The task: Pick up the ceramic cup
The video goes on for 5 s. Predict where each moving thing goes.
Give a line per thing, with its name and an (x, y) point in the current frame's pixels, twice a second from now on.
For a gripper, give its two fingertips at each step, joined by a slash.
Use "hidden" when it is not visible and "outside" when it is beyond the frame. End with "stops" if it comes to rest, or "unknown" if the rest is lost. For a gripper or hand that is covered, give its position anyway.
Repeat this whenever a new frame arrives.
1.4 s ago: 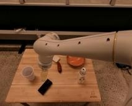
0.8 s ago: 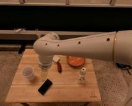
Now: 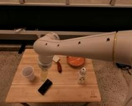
robot's right gripper: (43, 81)/(43, 64) (43, 81)/(43, 64) (43, 81)/(43, 64) (43, 81)/(43, 64) (34, 83)/(32, 67) (24, 87)/(21, 71) (25, 88)/(22, 73) (26, 88)/(24, 74) (27, 88)/(26, 74) (28, 88)/(26, 77) (27, 84)/(26, 80)

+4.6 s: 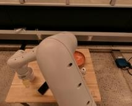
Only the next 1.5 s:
translucent white cup: (28, 73) (26, 73) (24, 72) (22, 71)
robot's right gripper: (27, 88)/(26, 78) (26, 82)/(26, 80) (23, 76)/(23, 75) (22, 75)/(22, 74)

